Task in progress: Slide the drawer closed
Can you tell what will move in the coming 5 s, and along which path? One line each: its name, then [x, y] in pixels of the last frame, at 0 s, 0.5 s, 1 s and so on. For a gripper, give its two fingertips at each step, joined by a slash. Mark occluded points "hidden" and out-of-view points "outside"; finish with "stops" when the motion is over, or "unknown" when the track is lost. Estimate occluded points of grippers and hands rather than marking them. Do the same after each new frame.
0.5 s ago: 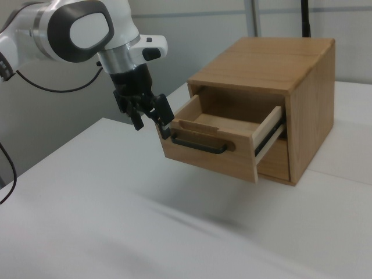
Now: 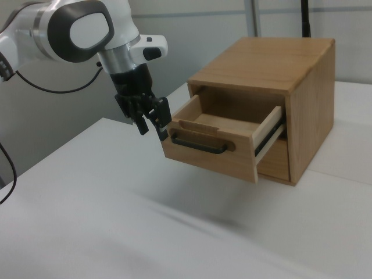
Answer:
wooden drawer with black handle: [221, 133] [221, 133] [221, 133] [223, 131] [230, 123] [238, 114] [243, 109] stops
gripper: [166, 138]/[147, 133] [160, 140]/[156, 139] [166, 154]/[165, 154] [194, 156]/[193, 156] [206, 146]/[206, 146] [227, 128]/[227, 128] [239, 120]/[239, 120] [240, 120]/[240, 120] [219, 125]/[219, 125] [177, 147]/[177, 147] [173, 144]/[162, 142]

